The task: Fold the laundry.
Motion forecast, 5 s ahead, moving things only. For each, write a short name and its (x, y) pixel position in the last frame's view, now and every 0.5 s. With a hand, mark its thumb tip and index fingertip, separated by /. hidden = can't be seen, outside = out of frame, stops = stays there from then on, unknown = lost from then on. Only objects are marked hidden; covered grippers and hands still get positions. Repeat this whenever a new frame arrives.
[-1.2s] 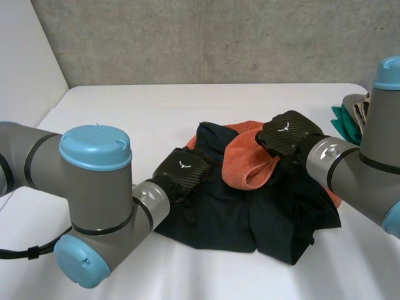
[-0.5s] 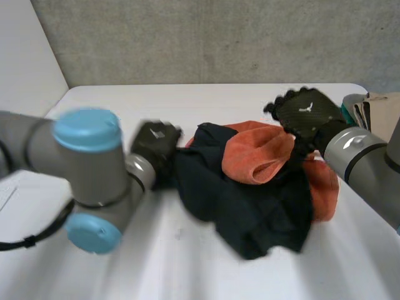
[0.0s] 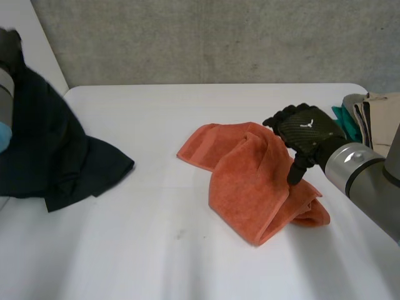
black shorts: (53, 150) (55, 154) (58, 159) stops
orange towel: (252, 179) (252, 179) (252, 179) (247, 152) (237, 156) (226, 191) (215, 171) (203, 151) (205, 158) (204, 162) (210, 170)
left robot hand: (22, 72)/(19, 41) (109, 113)/(116, 87) (195, 154)/(212, 133) (206, 146)/(222, 121) (186, 144)/(206, 104) (181, 167)/(210, 109) (173, 169)/(194, 124) (165, 170)/(178, 138) (126, 174)/(144, 136) (110, 168)/(124, 146) (110, 166)/(120, 147)
right robot hand: (292, 182)/(264, 124) (293, 193)/(273, 150) (293, 204)/(281, 176) (294, 154)/(284, 132) (287, 133)/(277, 114) (277, 159)/(265, 142) (285, 156)/(274, 140) (292, 154)/(283, 137) (303, 160)/(294, 142) (300, 168)/(291, 151) (316, 173)/(304, 157)

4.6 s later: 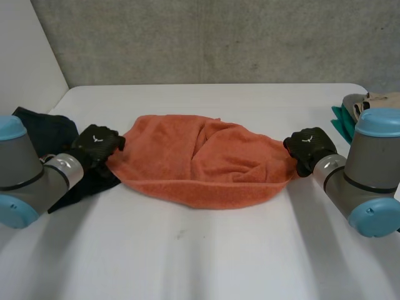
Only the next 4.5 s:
orange towel: (204, 162) (212, 172) (220, 183) (209, 25) (209, 156) (212, 153) (211, 105) (210, 57) (212, 64) (217, 154)
left robot hand: (109, 166)/(121, 149) (110, 166)/(120, 147) (111, 166)/(119, 145) outside (114, 164)/(121, 140) (100, 154)/(105, 130) outside outside outside (88, 245)/(109, 225)
right robot hand: (299, 170)/(290, 153) (320, 173)/(307, 158) (340, 177)/(324, 162) (373, 13)/(370, 2) (315, 181)/(303, 160) (302, 191)/(286, 171) outside outside outside (365, 223)/(342, 206)

